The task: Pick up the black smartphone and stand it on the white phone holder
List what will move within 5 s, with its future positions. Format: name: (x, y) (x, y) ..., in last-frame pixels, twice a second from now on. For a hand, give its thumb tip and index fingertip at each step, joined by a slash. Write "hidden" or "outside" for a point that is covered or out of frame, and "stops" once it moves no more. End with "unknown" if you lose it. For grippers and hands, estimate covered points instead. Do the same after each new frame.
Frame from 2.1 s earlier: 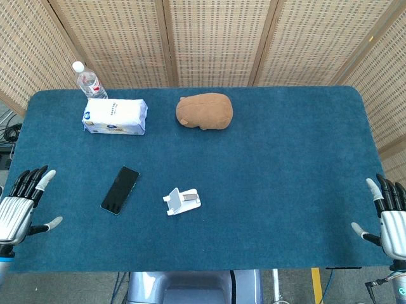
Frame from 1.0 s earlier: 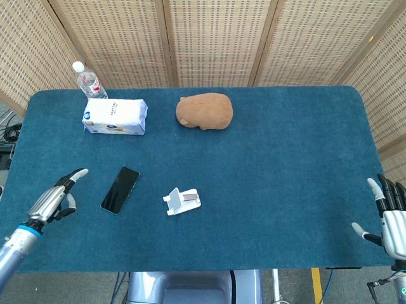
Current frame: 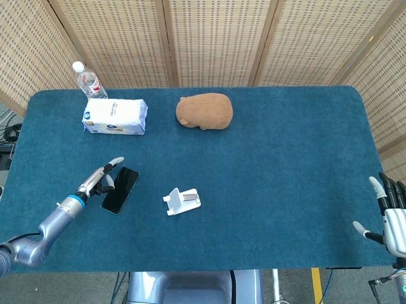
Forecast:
black smartphone: (120, 191) (121, 192) (124, 198) (124, 198) (124, 199) (124, 202) (124, 206) stops
left robot hand: (107, 176)/(123, 158) (119, 181)/(136, 164) (128, 190)/(148, 173) (129, 193)/(149, 175) (123, 187)/(141, 169) (130, 195)/(149, 179) (135, 210)/(152, 185) (133, 218)/(142, 181) (130, 218)/(138, 183) (132, 219)/(139, 186) (134, 220)/(141, 188)

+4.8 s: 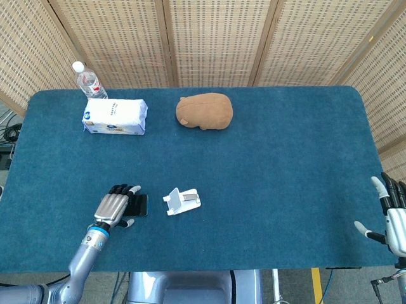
black smartphone: (124, 206) (124, 206) (123, 207) (124, 204) (129, 197) (144, 190) (155, 189) (161, 188) (176, 187) (176, 191) (171, 195)
left robot hand: (133, 220)/(140, 187) (136, 219)/(141, 189) (137, 219)/(139, 193) (138, 216)/(139, 190) (144, 207)/(142, 180) (156, 200)/(151, 171) (163, 198)/(157, 170) (168, 197)/(161, 169) (184, 198)/(177, 169) (184, 201)/(178, 174) (178, 207)/(173, 178)

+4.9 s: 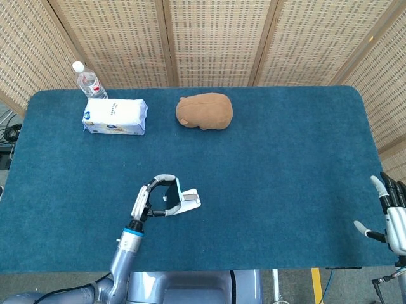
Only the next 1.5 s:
left robot hand: (180, 206)/(175, 177) (171, 211)/(166, 179) (173, 212)/(157, 166) (149, 203)/(133, 153)

